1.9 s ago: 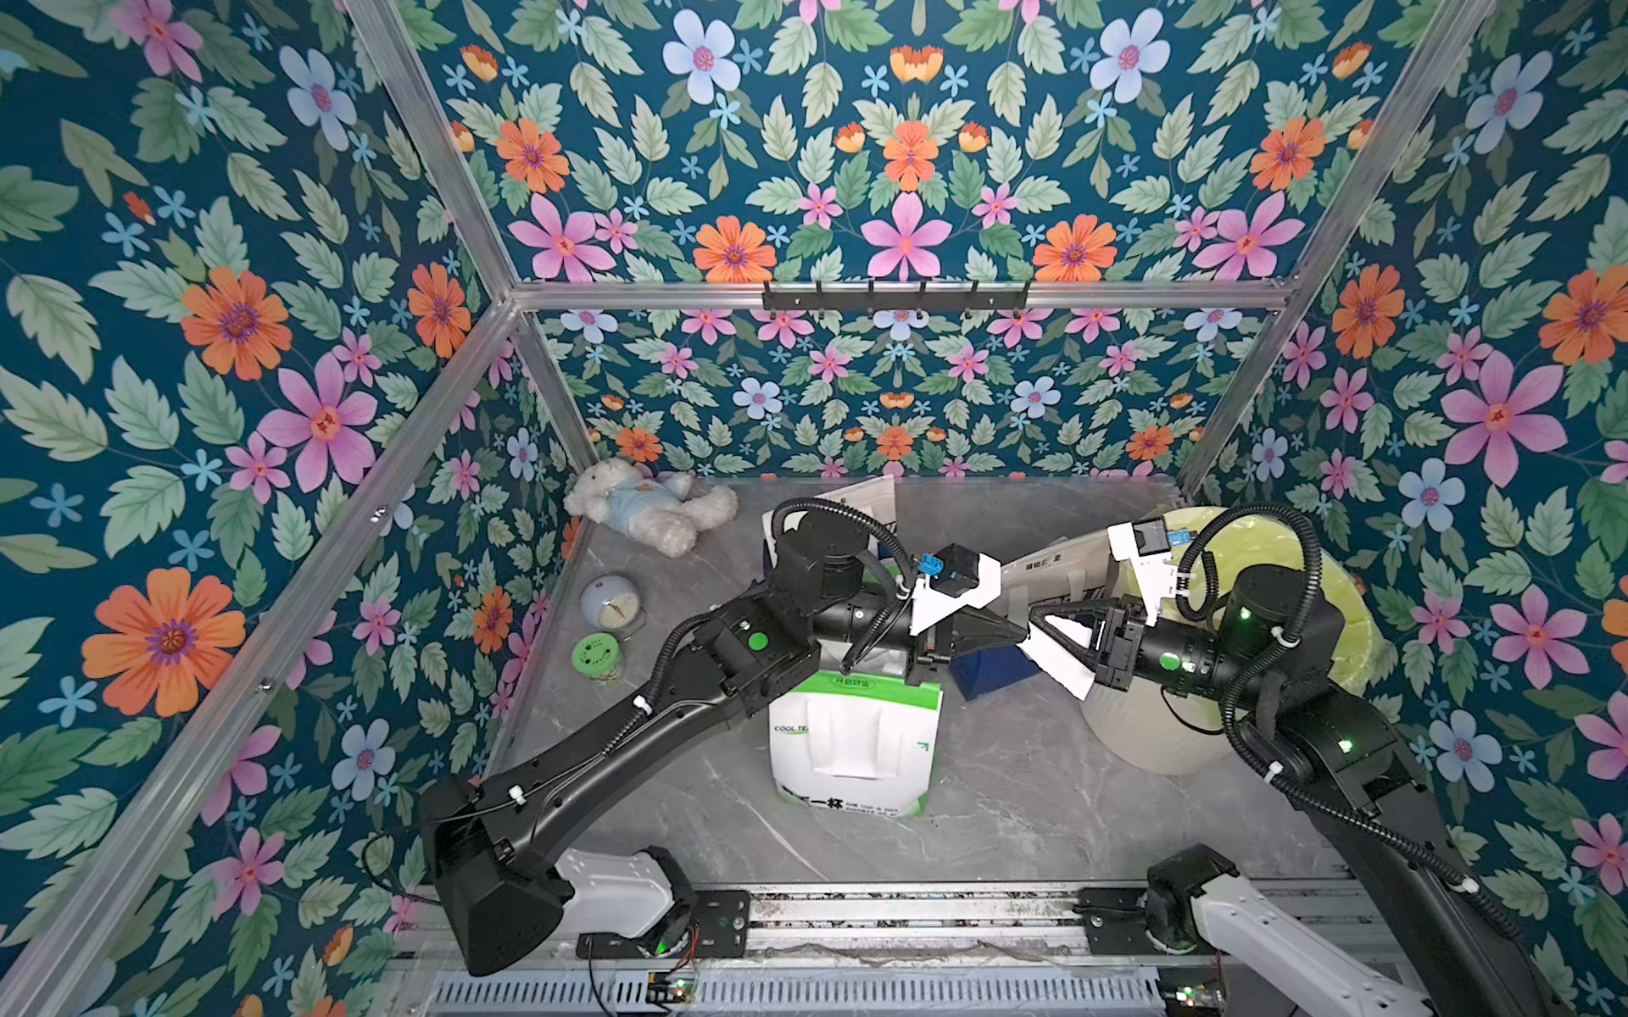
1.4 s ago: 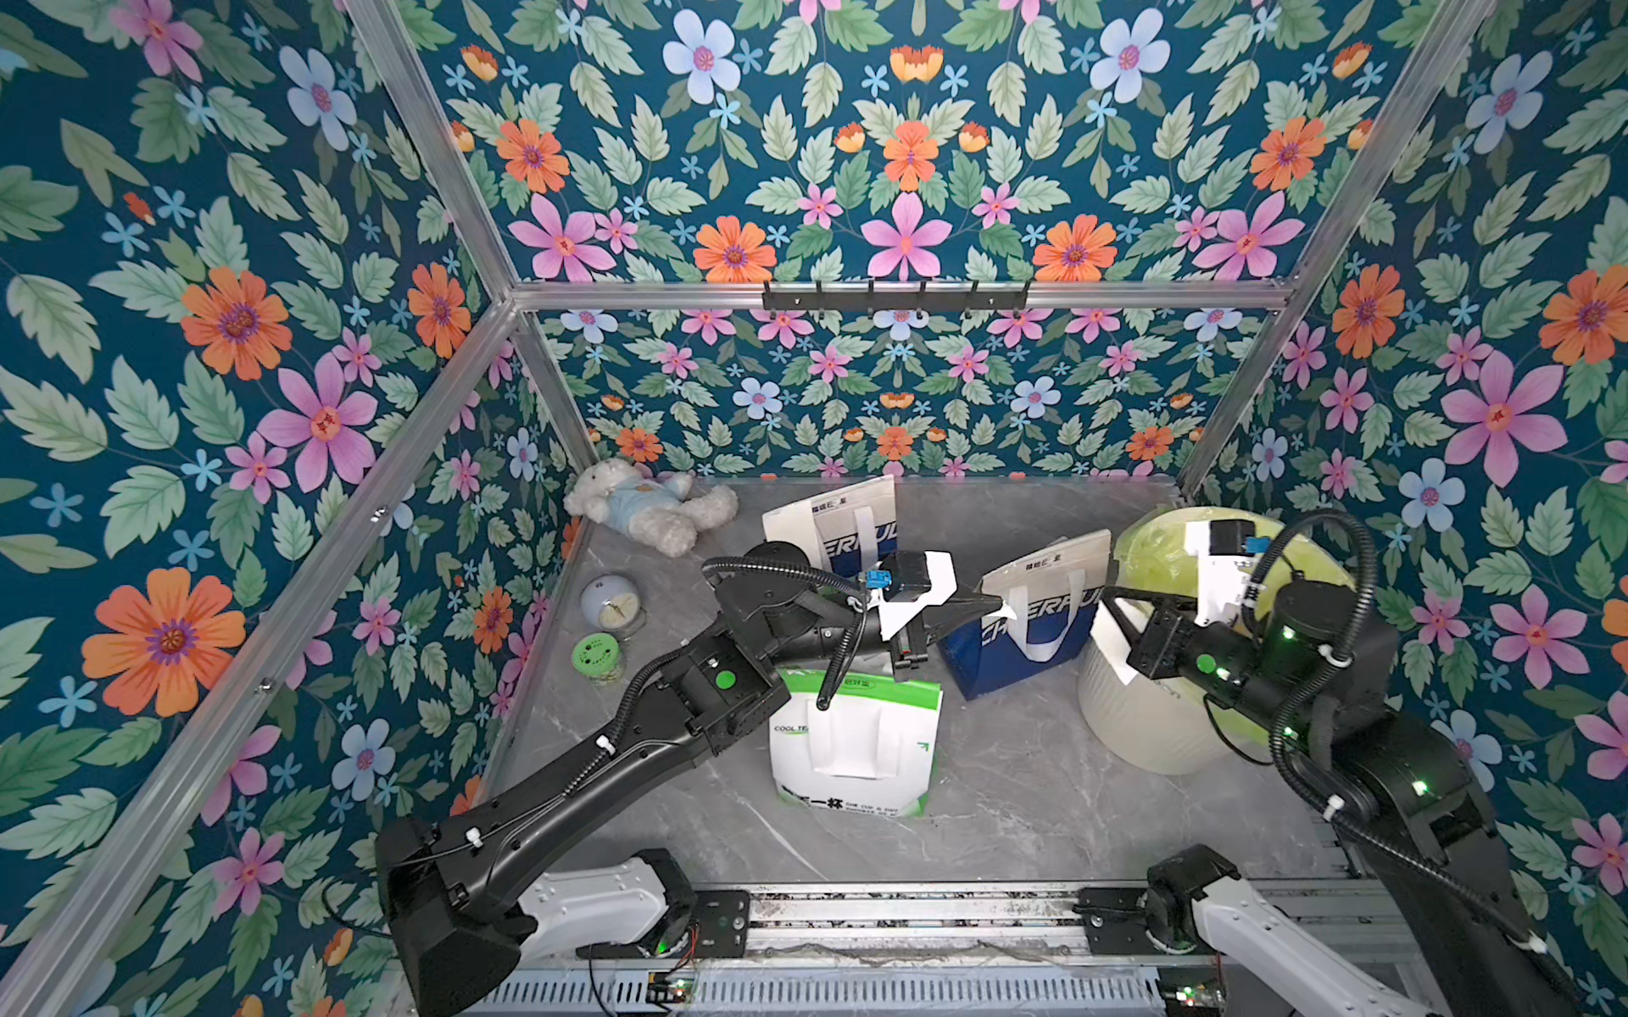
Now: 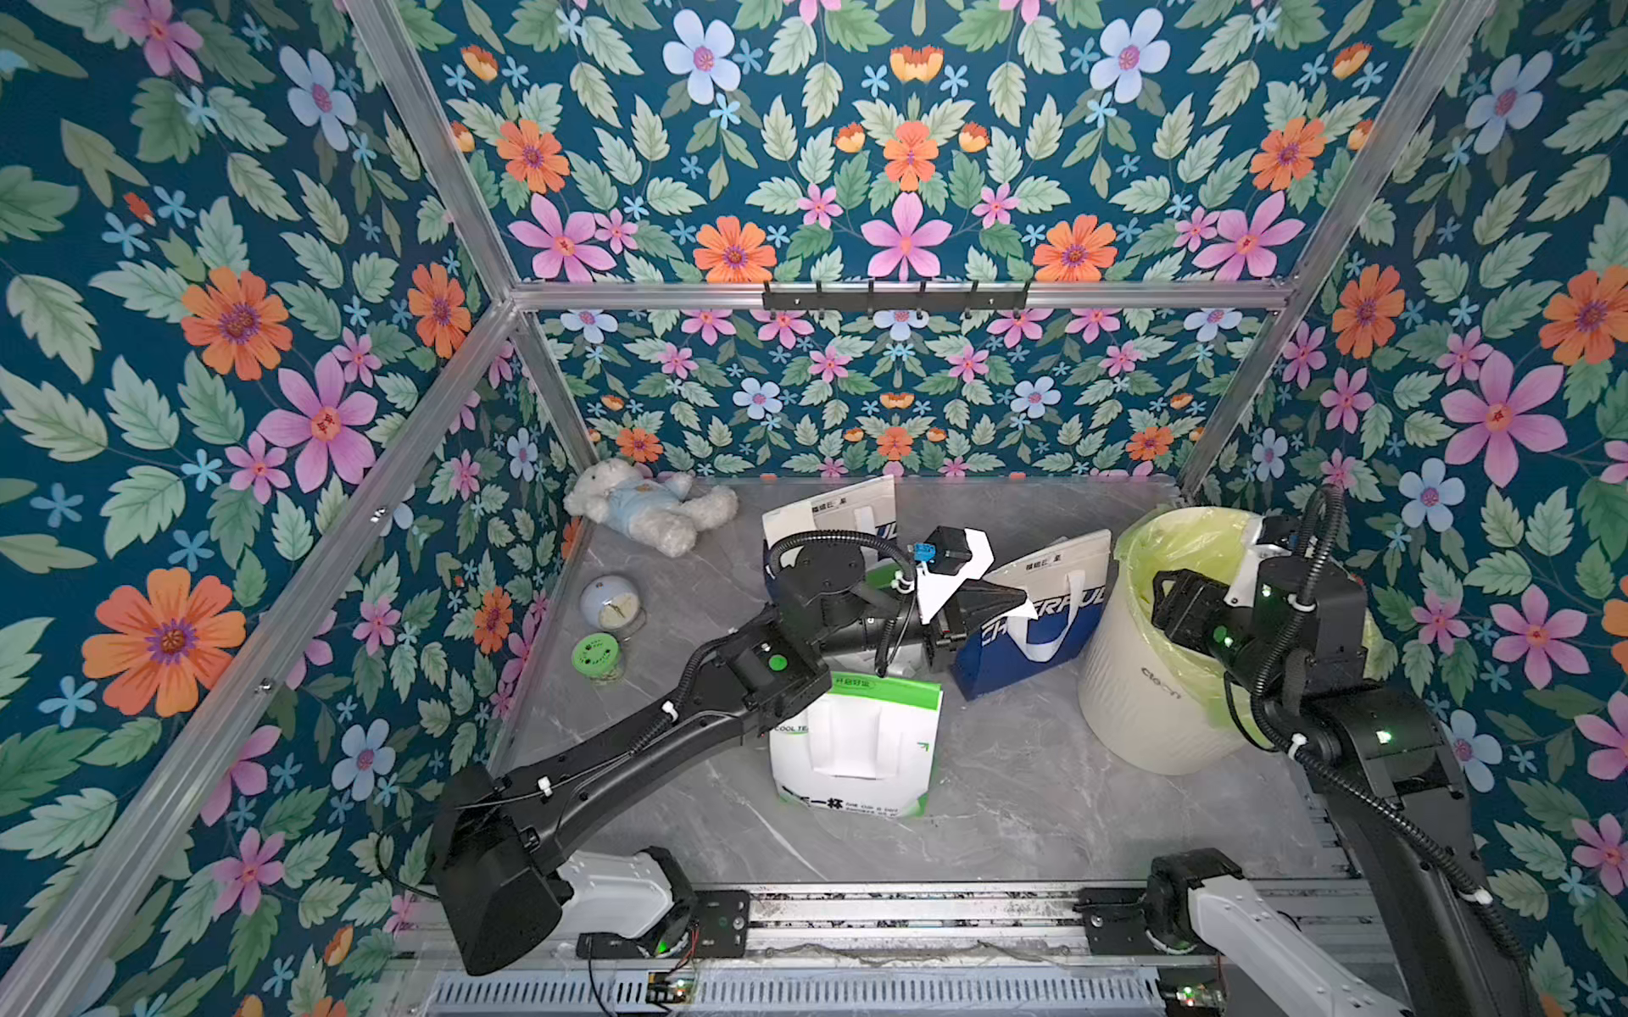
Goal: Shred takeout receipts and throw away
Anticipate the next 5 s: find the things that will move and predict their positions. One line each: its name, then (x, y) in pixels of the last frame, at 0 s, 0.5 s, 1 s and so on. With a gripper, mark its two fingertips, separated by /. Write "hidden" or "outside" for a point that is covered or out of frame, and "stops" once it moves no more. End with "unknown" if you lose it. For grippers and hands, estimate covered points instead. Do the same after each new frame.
torn white receipt piece: (1020, 610) (1025, 613) (1025, 613) (1028, 610) (1048, 607) (1136, 604) (1222, 603) hidden hidden hidden hidden
robot's left gripper: (1025, 596)/(1025, 596) (1031, 594)/(1031, 594) (1035, 598)/(1035, 598) (1042, 596)/(1042, 596) (1043, 595)/(1044, 595) (964, 505)/(1016, 576) (885, 497)/(953, 551) (864, 488)/(934, 537) (771, 457)/(836, 481) (734, 508)/(789, 523) (766, 521)/(806, 541)
robot's right gripper: (1157, 578)/(1207, 597) (1052, 599)/(1068, 593) (1048, 613)/(1047, 602) (1046, 604)/(1046, 599) (1050, 610)/(1050, 609) (1168, 606)/(1169, 606) (1243, 635)/(1245, 636) (1168, 608)/(1217, 635) (1088, 577)/(1118, 583) (955, 543)/(983, 540) (871, 489)/(898, 491)

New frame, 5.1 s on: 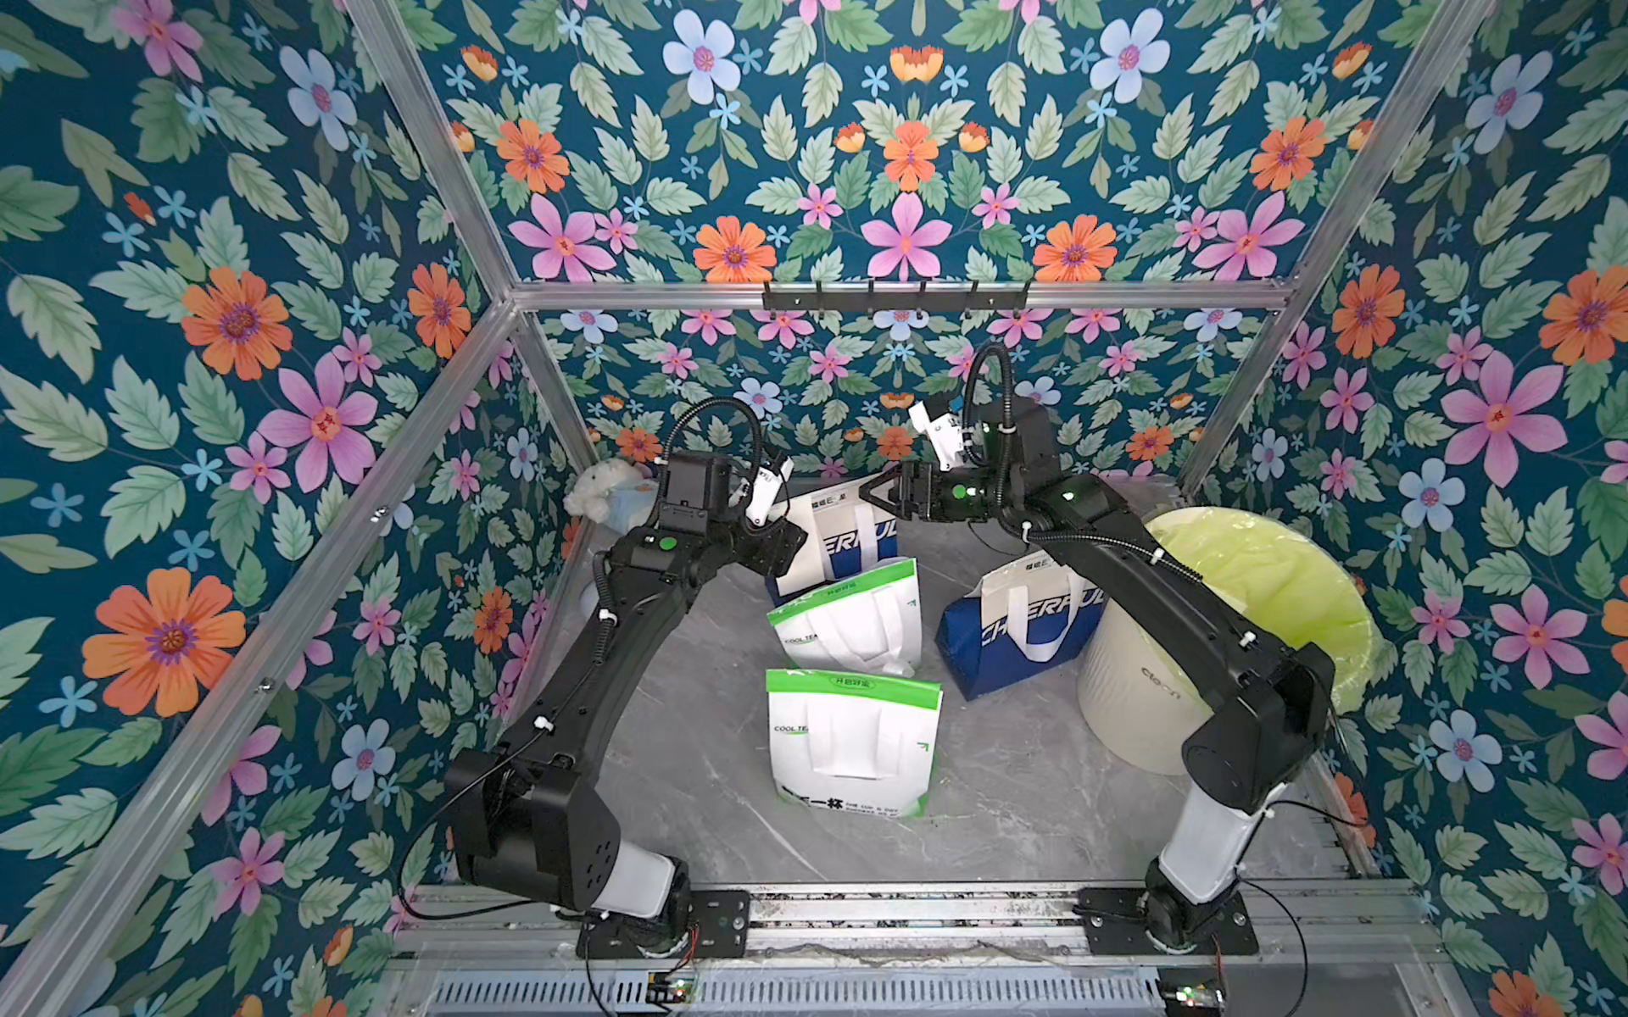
white paper receipt: (799, 534) (797, 534) (797, 536) (799, 541) (796, 549) (796, 559) (799, 564) (806, 564) (802, 568) (804, 568) (857, 545)
robot's left gripper: (764, 517)/(804, 536) (753, 503)/(795, 530) (761, 527)/(781, 541) (776, 527)/(789, 538) (782, 541)/(793, 550) (784, 543)/(795, 551) (764, 541)/(796, 563) (747, 554)/(782, 574) (775, 539)/(790, 548) (787, 540)/(788, 540) (749, 520)/(802, 547)
robot's right gripper: (862, 490)/(889, 493) (834, 500)/(859, 503) (820, 506)/(846, 507) (795, 519)/(822, 518) (779, 518)/(802, 516) (772, 534)/(790, 531) (785, 528)/(787, 528) (801, 528)/(803, 528) (789, 534)/(790, 535) (779, 545)/(780, 545) (844, 510)/(845, 510)

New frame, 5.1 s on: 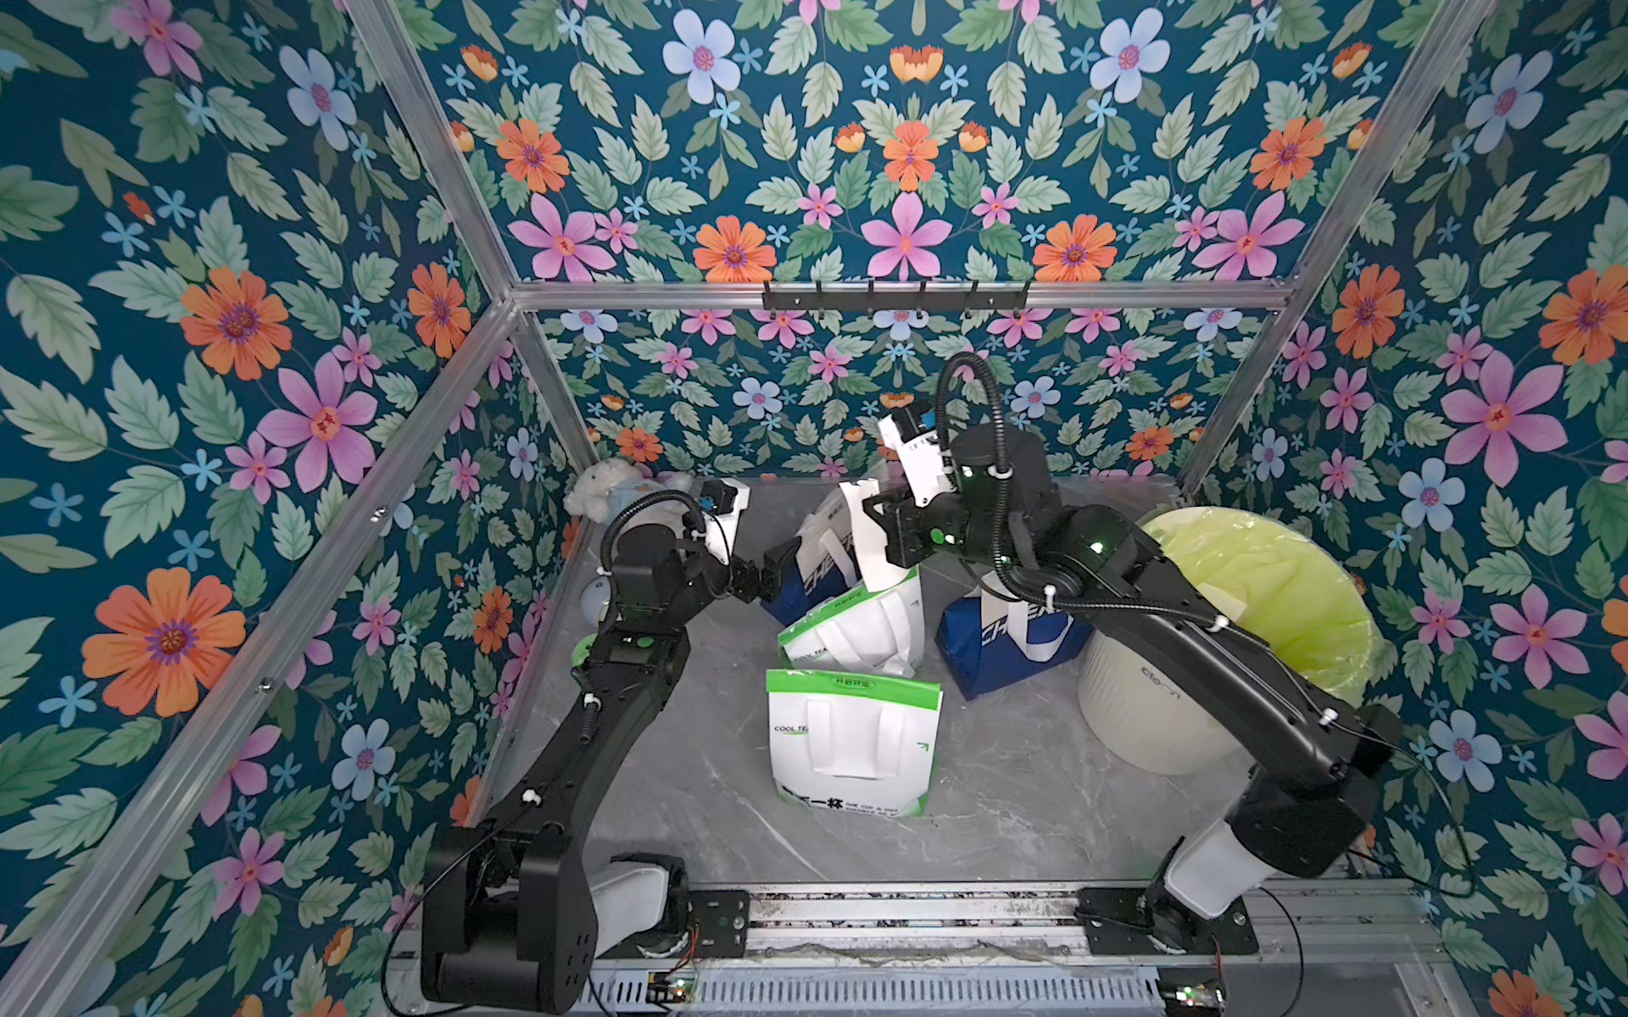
white paper receipt: (875, 536) (934, 587) (951, 602) (957, 608) (963, 614) (964, 618) (964, 638) (967, 638) (967, 648) (975, 653) (983, 657)
robot's left gripper: (745, 509)/(799, 538) (902, 523)/(920, 578) (947, 545)/(953, 571) (968, 571)/(968, 571) (961, 579)/(961, 579) (963, 590)/(963, 590) (960, 604)/(960, 604) (962, 603)/(962, 603) (965, 595)/(965, 595) (967, 572)/(971, 606) (979, 568)/(985, 602)
robot's right gripper: (868, 505)/(869, 504) (936, 563)/(937, 562) (964, 579)/(965, 578) (968, 575)/(970, 573) (1002, 595)/(1030, 573) (970, 631)/(993, 589) (990, 598)/(988, 564) (993, 612)/(980, 589) (986, 596)/(985, 591) stops

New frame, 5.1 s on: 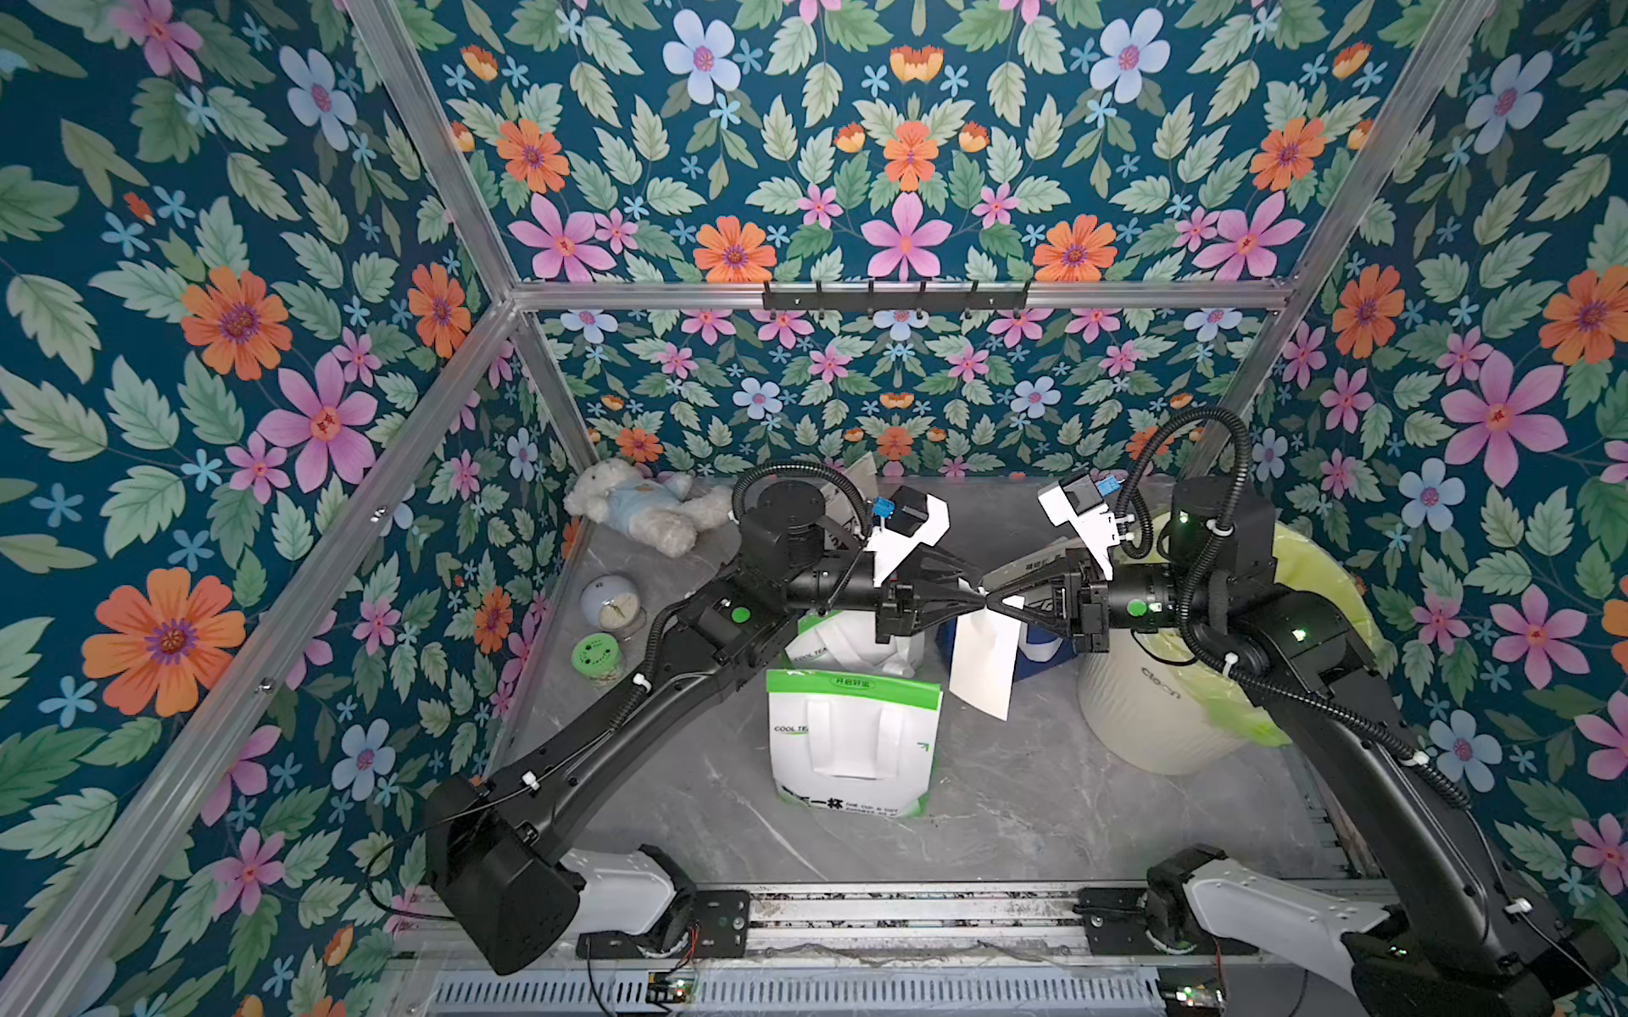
white paper receipt: (984, 659) (984, 653) (991, 632) (988, 604) (953, 609) (964, 607) (974, 615) (992, 610) (1002, 597) (1006, 621) (1009, 645)
robot's left gripper: (982, 573)/(986, 600) (990, 597)/(990, 597) (995, 620)/(995, 620) (964, 599)/(964, 599) (953, 573)/(953, 573) (970, 572)/(970, 572) (981, 579)/(981, 579) (982, 567)/(982, 567) (976, 547)/(976, 547) (980, 524)/(994, 557) (983, 547)/(999, 639)
robot's right gripper: (987, 600)/(987, 599) (990, 592)/(990, 592) (1005, 576)/(1005, 576) (1062, 558)/(1063, 558) (1245, 559)/(1246, 560) (1271, 573)/(1274, 574) (1160, 598)/(1229, 613) (1052, 611)/(1084, 597) (1024, 610)/(1025, 596) (1025, 598)/(1025, 597) (1026, 651)/(1026, 650)

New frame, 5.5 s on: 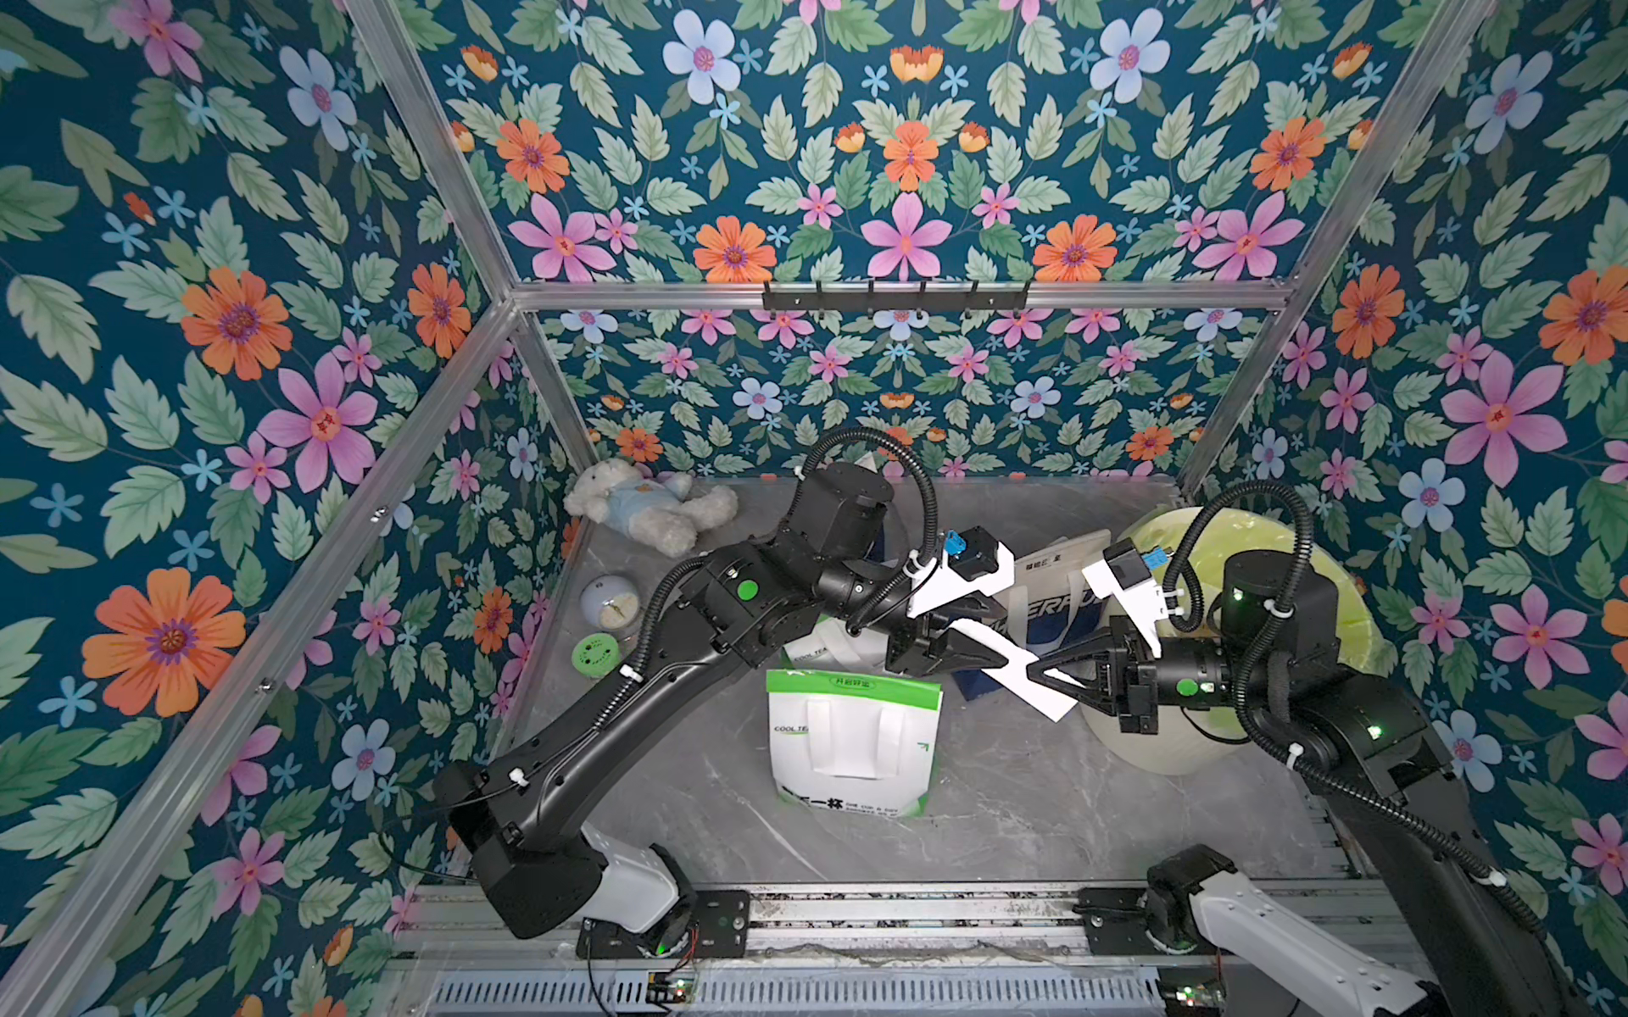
robot's left gripper: (1007, 618)/(1006, 662) (1018, 642)/(1017, 659) (1019, 654)/(1019, 655) (1014, 660)/(1014, 660) (1011, 631)/(1011, 631) (1012, 627)/(1012, 627) (1011, 626)/(1011, 626) (1014, 625)/(1014, 625) (1013, 629)/(1013, 629) (1012, 637)/(1012, 637) (990, 626)/(990, 626)
robot's right gripper: (1028, 669)/(1028, 668) (1028, 667)/(1028, 666) (1028, 664)/(1028, 664) (1026, 657)/(1029, 637) (1014, 631)/(1015, 620) (1013, 630)/(1015, 613) (1020, 646)/(1021, 623) (1015, 635)/(1016, 625) (1016, 627)/(1016, 623) (1014, 608)/(1014, 608) (1094, 576)/(1095, 576)

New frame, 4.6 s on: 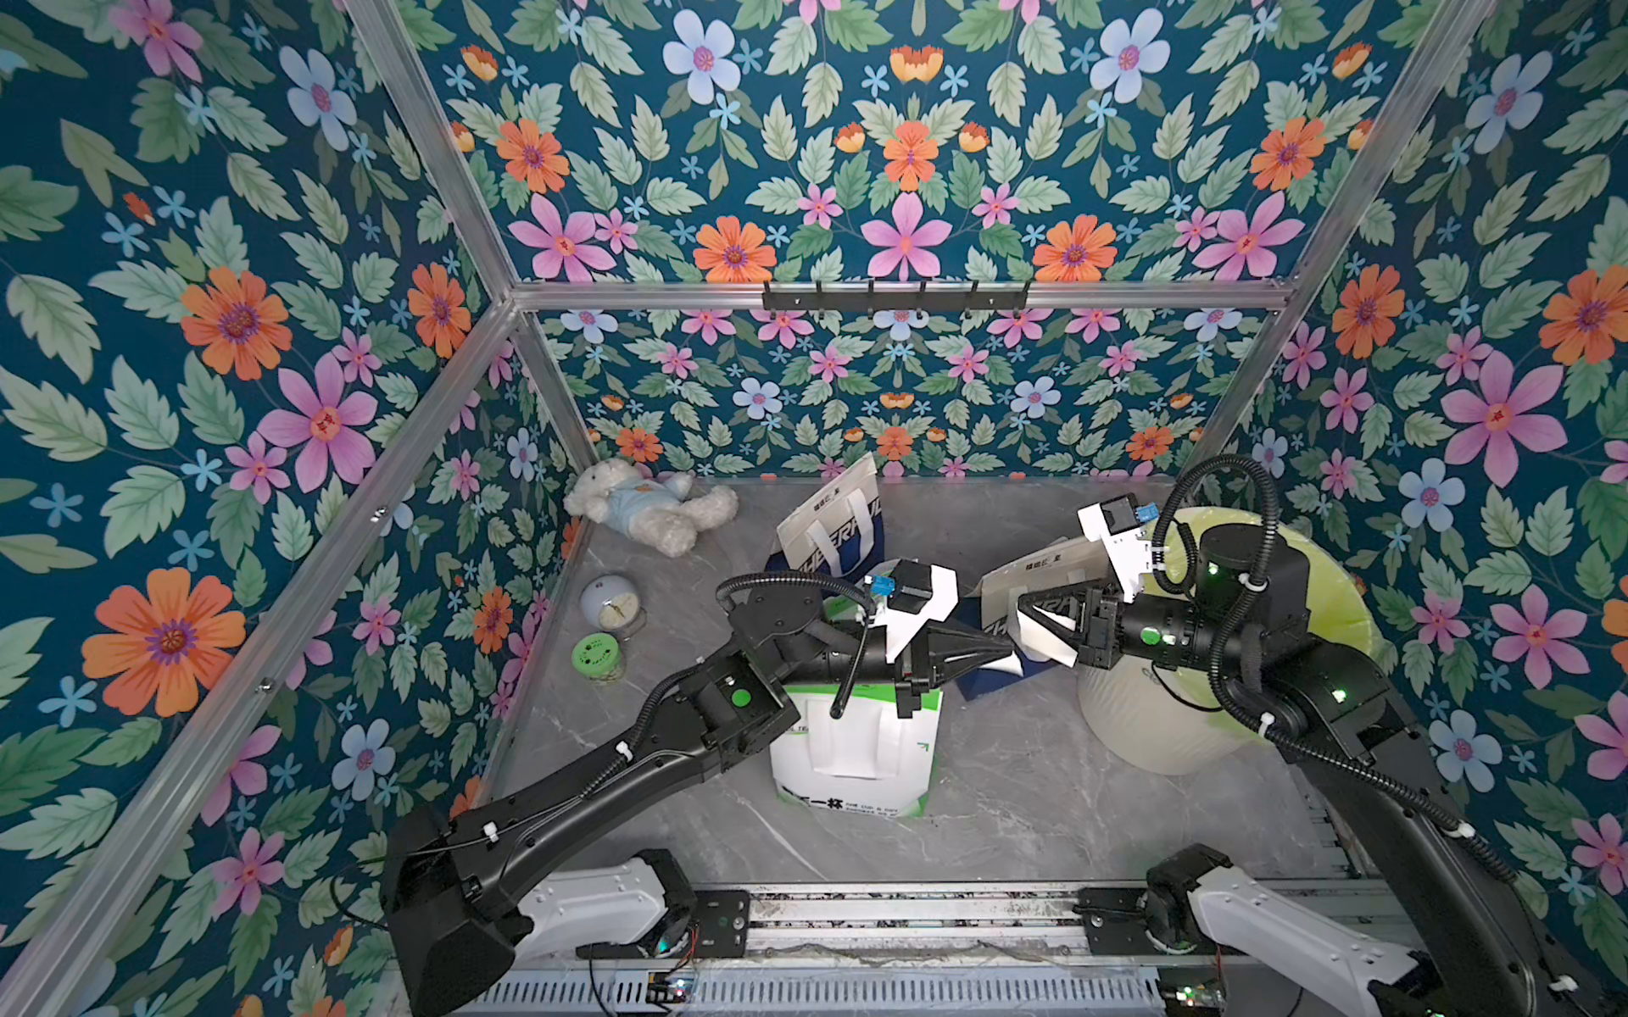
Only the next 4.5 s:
white paper receipt: (1000, 661) (995, 637) (1000, 624) (1008, 627) (1013, 621) (1016, 616) (1017, 618) (1018, 617) (1025, 609) (1065, 588)
robot's left gripper: (1012, 646)/(1012, 646) (990, 619)/(990, 619) (1013, 610)/(1013, 610) (1024, 618)/(1024, 618) (1029, 599)/(1029, 599) (1038, 589)/(1038, 589) (1043, 594)/(1043, 594) (1045, 598)/(1045, 598) (1046, 596)/(1046, 596) (1012, 550)/(1054, 610)
robot's right gripper: (1020, 602)/(1021, 602) (1130, 566)/(1131, 567) (1212, 578)/(1214, 579) (1148, 582)/(1196, 603) (1083, 606)/(1091, 599) (1063, 634)/(1061, 620) (1046, 627)/(1049, 609) (1036, 623)/(1038, 611) (1027, 623)/(1027, 622) (1065, 595)/(1066, 595)

